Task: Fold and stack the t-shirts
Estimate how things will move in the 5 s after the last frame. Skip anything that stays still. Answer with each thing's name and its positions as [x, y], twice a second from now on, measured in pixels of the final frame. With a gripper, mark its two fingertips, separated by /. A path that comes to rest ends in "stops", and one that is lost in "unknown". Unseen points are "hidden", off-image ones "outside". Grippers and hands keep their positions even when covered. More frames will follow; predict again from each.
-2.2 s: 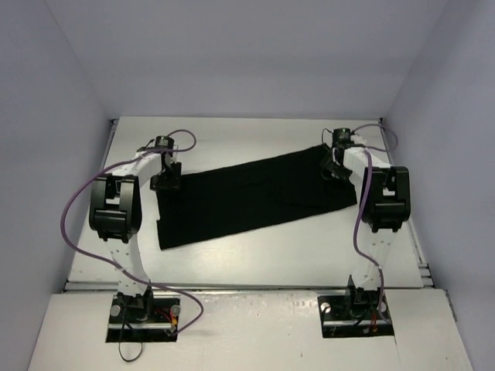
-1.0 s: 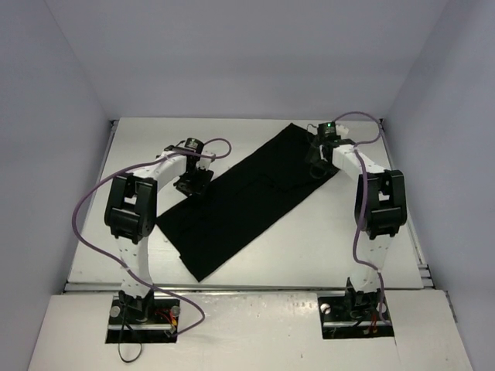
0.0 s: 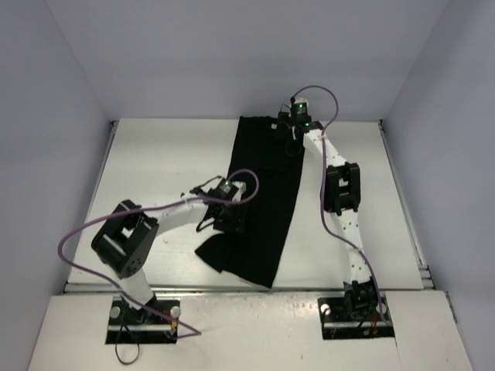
black t-shirt: [258, 204] [258, 205] [258, 205] [258, 205] [260, 203] [265, 198] [265, 198] [265, 197] [269, 195] [272, 192] [272, 192]
robot's left gripper: [230, 232]/[240, 233] [211, 225]/[223, 226] [217, 208]/[228, 211] [230, 191]/[241, 195] [236, 186]/[247, 188] [243, 180]/[253, 179] [227, 190]/[238, 190] [210, 229]/[222, 232] [213, 226]/[225, 228] [221, 234]/[233, 235] [229, 255]/[239, 256]
robot's right gripper: [277, 134]/[291, 135] [285, 136]/[302, 136] [296, 207]/[313, 209] [290, 208]/[306, 209] [300, 197]/[316, 199] [311, 176]/[327, 178] [298, 185]/[314, 187] [298, 225]/[315, 228] [307, 208]/[323, 210] [310, 204]/[325, 208] [313, 236]/[325, 241]

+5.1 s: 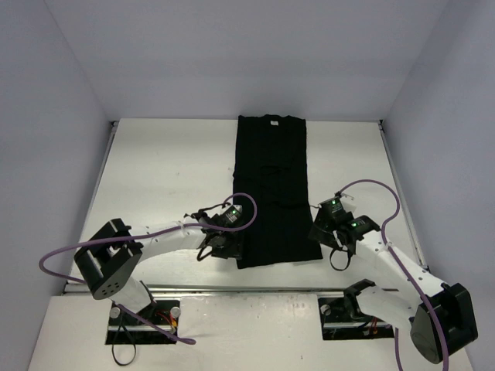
robot's left gripper: [229, 256]/[238, 256] [235, 257]/[243, 258] [236, 258]/[239, 258] [231, 258]/[233, 258] [229, 258]/[232, 258] [225, 260]/[234, 260] [222, 262]/[232, 262] [228, 264]/[238, 264] [239, 265]/[239, 265] [233, 263]/[233, 263] [232, 263]/[232, 263]
robot's right gripper: [312, 237]/[324, 242] [311, 246]/[327, 253] [308, 251]/[324, 257] [306, 254]/[321, 259] [307, 252]/[323, 258] [308, 254]/[322, 259] [310, 257]/[315, 259] [308, 256]/[315, 259] [307, 256]/[316, 260] [307, 256]/[319, 261] [303, 259]/[315, 263]

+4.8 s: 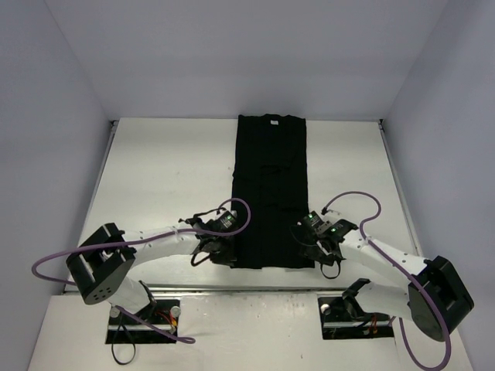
black t-shirt: [271, 193] [271, 193] [269, 193] [265, 195] [267, 184] [269, 177] [269, 172] stops
robot's left gripper: [232, 263]/[232, 263] [232, 263]/[232, 263] [226, 257]/[226, 257] [216, 264]/[216, 264] [217, 218]/[217, 218] [232, 189]/[232, 189] [233, 177]/[233, 177] [234, 179]/[234, 179] [232, 165]/[237, 165] [221, 154]/[234, 154] [218, 206]/[229, 206]
robot's right gripper: [306, 257]/[318, 262] [303, 262]/[311, 265] [305, 260]/[305, 260] [298, 269]/[298, 269] [303, 218]/[303, 218] [306, 187]/[306, 187] [306, 172]/[306, 172] [303, 177]/[303, 177] [301, 163]/[309, 164] [313, 152]/[324, 153] [315, 198]/[322, 199]

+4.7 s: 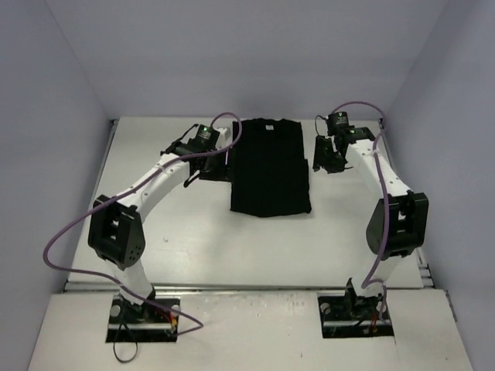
black t-shirt: [269, 169] [269, 169] [269, 169] [267, 175] [262, 181] [258, 185] stops
robot's left gripper: [218, 181]/[231, 182] [222, 204]/[233, 204] [229, 208]/[235, 209] [229, 213]/[229, 213] [210, 220]/[221, 221] [228, 209]/[236, 209] [227, 225]/[233, 223] [221, 199]/[229, 198] [222, 206]/[229, 205] [214, 195]/[222, 194] [217, 232]/[222, 231]
robot's right gripper: [316, 171]/[326, 173] [312, 206]/[318, 208] [306, 204]/[313, 206] [309, 219]/[309, 219] [310, 210]/[317, 212] [293, 211]/[298, 213] [296, 230]/[298, 231] [297, 196]/[302, 198] [292, 201]/[296, 204] [295, 188]/[300, 190] [285, 225]/[289, 226]

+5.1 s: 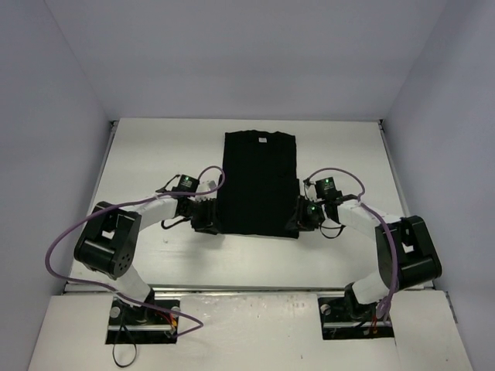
black t-shirt: [258, 185] [261, 186] [261, 186] [261, 186] [261, 186] [261, 186] [260, 186] [254, 200] [250, 194] [249, 188] [249, 185]
robot's left gripper: [218, 233]/[222, 232] [210, 232]/[213, 232] [202, 229]/[215, 227] [212, 230]/[223, 229] [224, 230]/[224, 230] [224, 230]/[224, 230] [224, 230]/[224, 230] [217, 246]/[217, 246] [212, 236]/[212, 236] [212, 186]/[212, 186] [211, 171]/[211, 171]
robot's right gripper: [287, 229]/[290, 230] [296, 230]/[300, 231] [309, 218]/[319, 222] [309, 229]/[320, 233] [307, 231]/[321, 236] [296, 233]/[310, 239] [295, 235]/[295, 235] [300, 244]/[300, 244] [292, 223]/[292, 223] [290, 177]/[290, 177] [286, 165]/[286, 165]

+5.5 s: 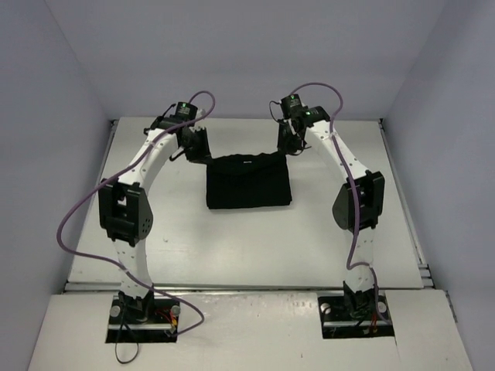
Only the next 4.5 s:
robot's left gripper: [212, 165]/[212, 165] [213, 161]/[213, 161] [214, 158]/[215, 158] [204, 144]/[213, 142] [225, 154]/[231, 153] [217, 158]/[222, 156] [213, 143]/[218, 141] [221, 198]/[225, 195] [205, 182]/[212, 179] [115, 159]/[142, 157]
robot's right gripper: [281, 154]/[281, 154] [281, 155]/[281, 155] [281, 153]/[282, 154] [281, 138]/[289, 140] [264, 143]/[270, 144] [266, 153]/[270, 156] [270, 142]/[275, 145] [271, 194]/[276, 197] [279, 176]/[287, 179] [338, 138]/[366, 139]

